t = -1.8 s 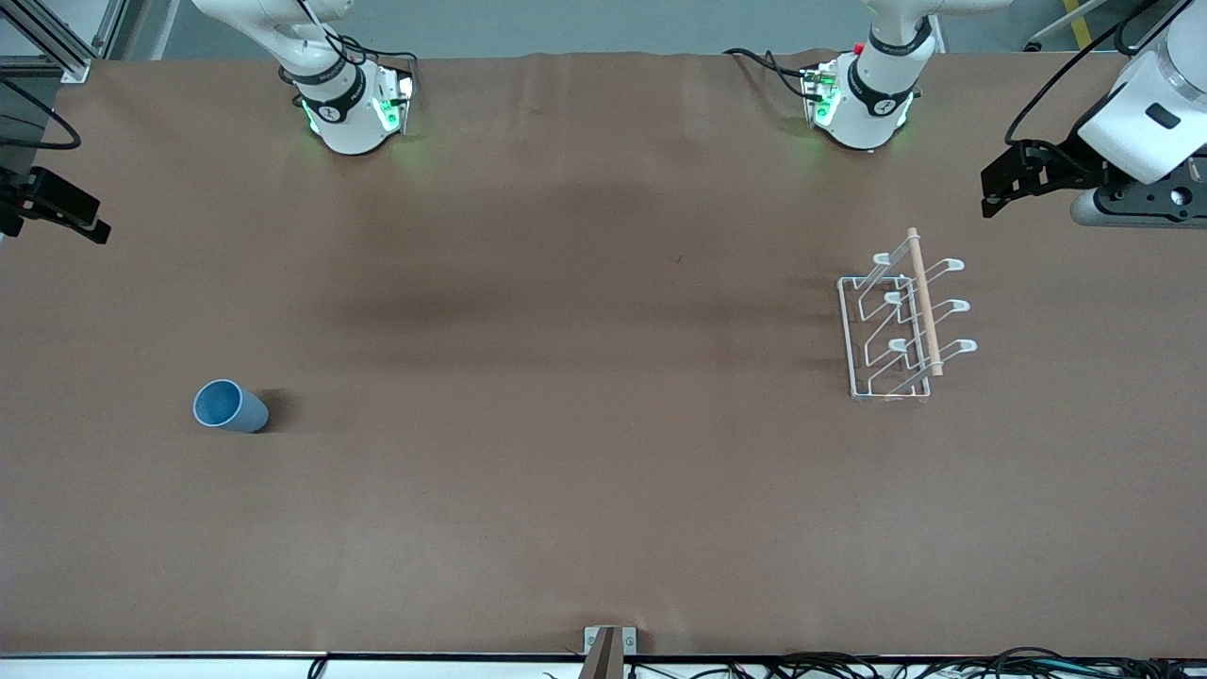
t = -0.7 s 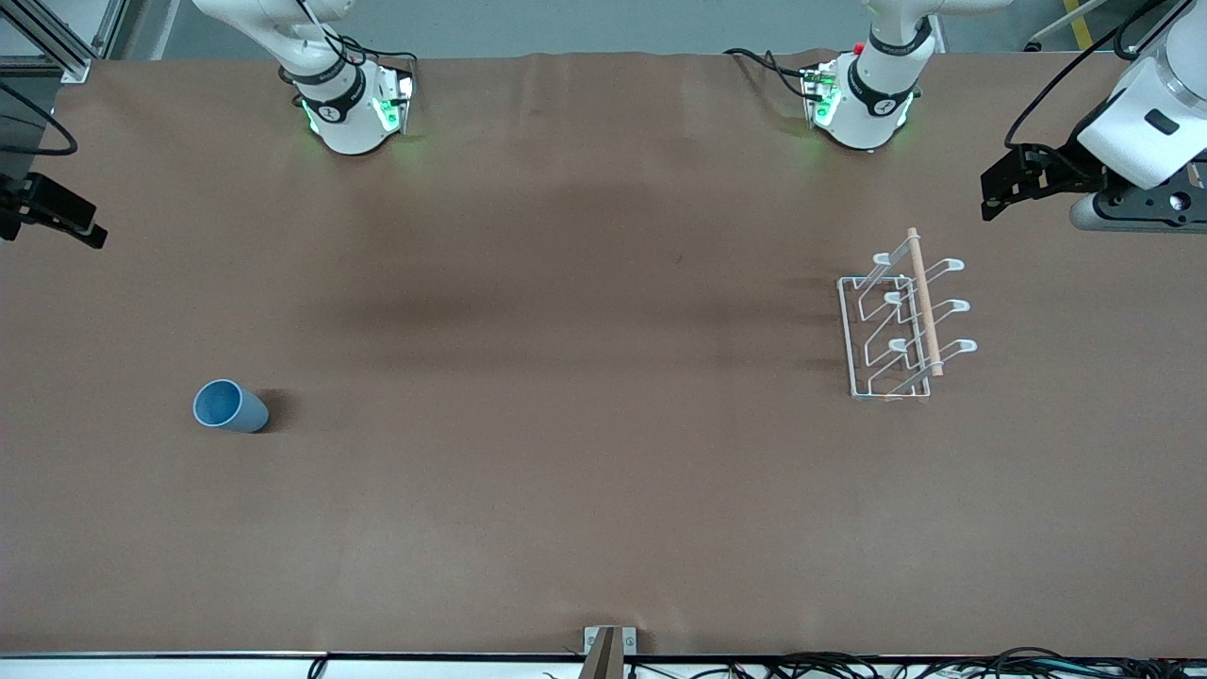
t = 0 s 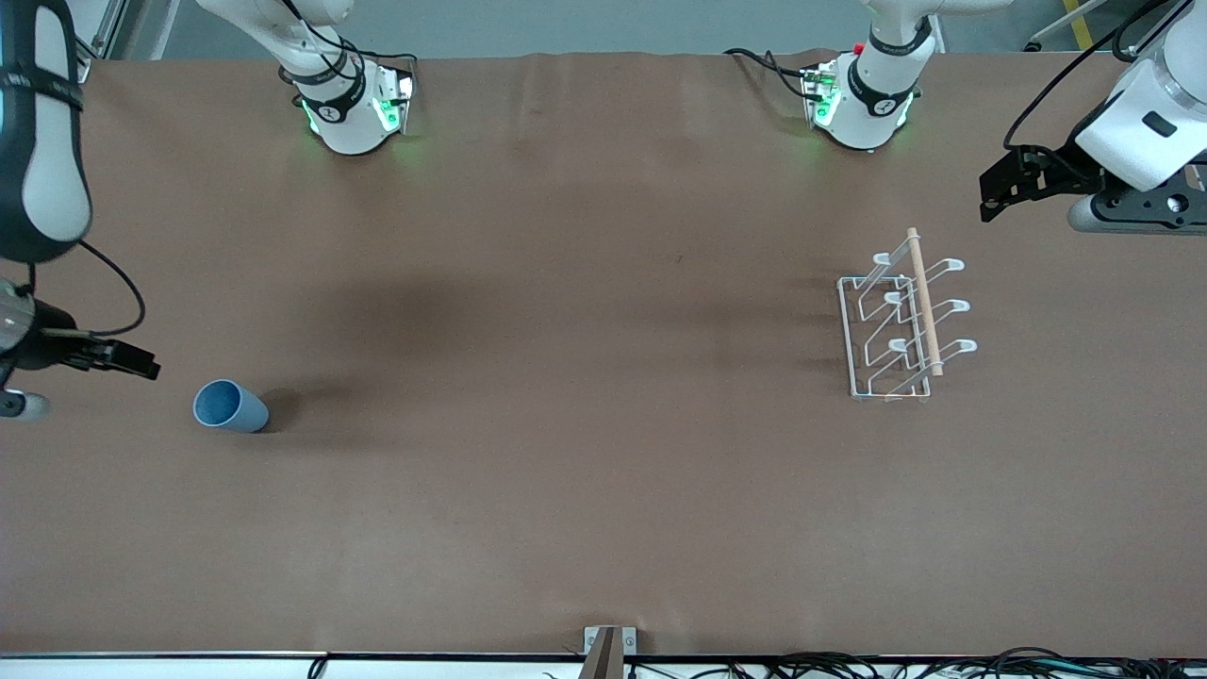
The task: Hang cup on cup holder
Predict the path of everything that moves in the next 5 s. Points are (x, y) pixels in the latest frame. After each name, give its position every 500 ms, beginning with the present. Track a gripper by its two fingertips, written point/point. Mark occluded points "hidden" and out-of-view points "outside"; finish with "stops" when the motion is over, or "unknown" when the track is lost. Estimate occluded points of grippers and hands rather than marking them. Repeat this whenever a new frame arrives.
blue cup: (230, 405) (230, 405) (230, 405) (230, 405) (245, 400) (265, 392) (343, 357) (461, 302) (538, 261) (564, 239) (578, 224)
robot's left gripper: (986, 215)/(1068, 218) (982, 220)/(1064, 223) (982, 221)/(1065, 225) (984, 224)/(1067, 227) (982, 227)/(1065, 230) (982, 227)/(1064, 231) (973, 226)/(1054, 231) (910, 220)/(989, 233) (784, 180)/(858, 211) (686, 152)/(745, 201) (614, 156)/(659, 214)
robot's right gripper: (87, 361)/(149, 370) (141, 391)/(193, 399) (148, 395)/(197, 403) (179, 402)/(215, 407) (203, 405)/(206, 405) (202, 400)/(205, 400) (333, 361)/(336, 361) (479, 292)/(481, 291) (509, 268)/(510, 267) (546, 246)/(547, 244) (559, 234)/(559, 232)

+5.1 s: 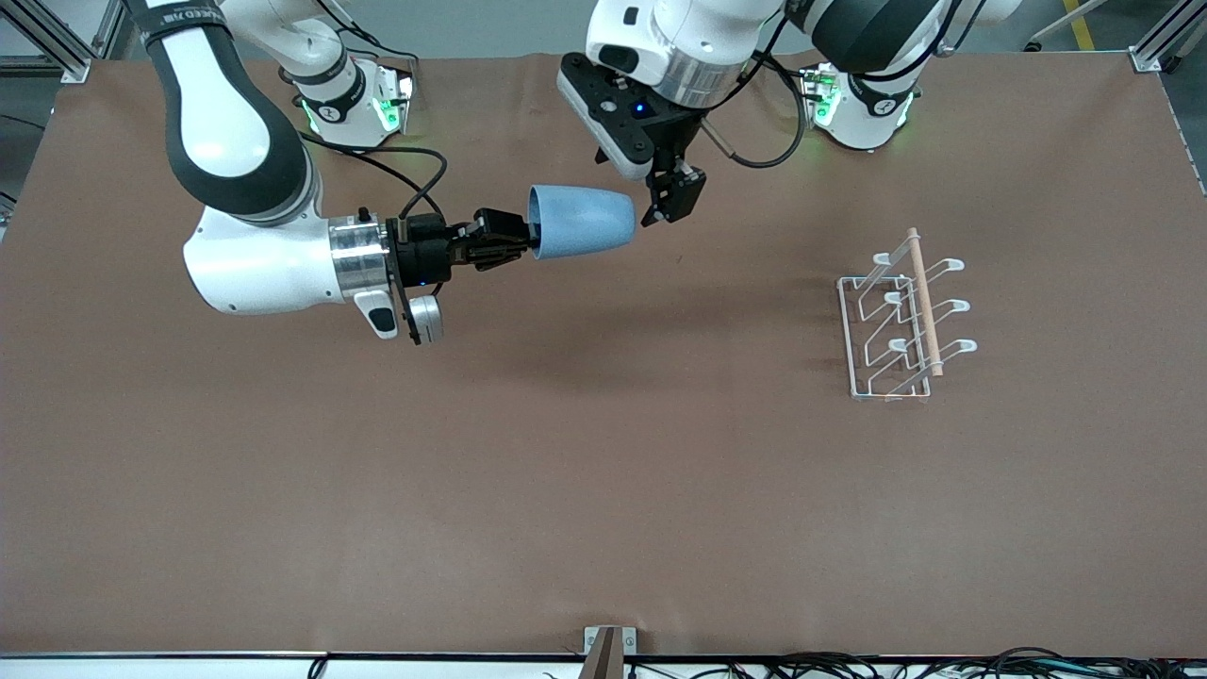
blue cup: (581, 221) (580, 222) (580, 221) (581, 220) (581, 219) (581, 221) (584, 223) (623, 242) (725, 268) (814, 276) (877, 288)
robot's left gripper: (601, 163)/(644, 222) (598, 163)/(635, 223) (601, 170)/(636, 232) (596, 180)/(632, 242) (582, 203)/(614, 265) (582, 212)/(604, 263) (584, 218)/(603, 265) (627, 233)/(646, 278) (746, 251)/(764, 294) (846, 254)/(863, 295) (906, 260)/(919, 302)
robot's right gripper: (561, 232)/(562, 230) (560, 232)/(561, 230) (559, 234)/(559, 232) (562, 230)/(563, 228) (563, 229)/(564, 227) (563, 231)/(564, 230) (563, 234)/(564, 231) (503, 278)/(516, 257) (358, 333)/(385, 319) (206, 316)/(253, 304) (126, 271)/(196, 264)

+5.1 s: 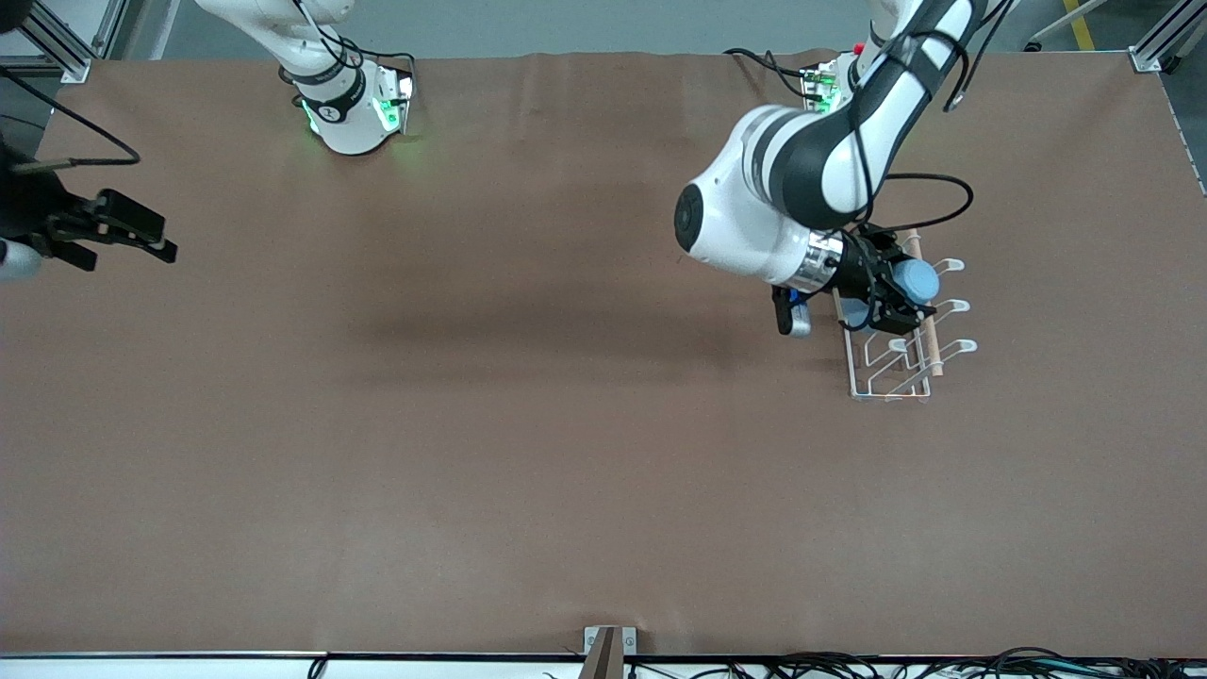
blue cup: (892, 292) (904, 310) (916, 322) (908, 330) (905, 339) (894, 352) (880, 356) stops
robot's left gripper: (919, 269)/(932, 311) (936, 290)/(950, 329) (949, 300)/(964, 339) (938, 306)/(951, 344) (939, 313)/(952, 352) (929, 312)/(948, 362) (912, 305)/(943, 353) (909, 302)/(980, 330) (949, 300)/(1041, 318) (959, 296)/(1047, 310) (959, 263)/(1045, 267)
robot's right gripper: (100, 264)/(173, 256) (28, 243)/(111, 240) (2, 206)/(89, 208) (12, 215)/(95, 217) (7, 218)/(87, 220) (5, 218)/(85, 221) outside/(69, 217) outside/(70, 217) outside/(66, 218) outside/(59, 225) outside/(47, 225)

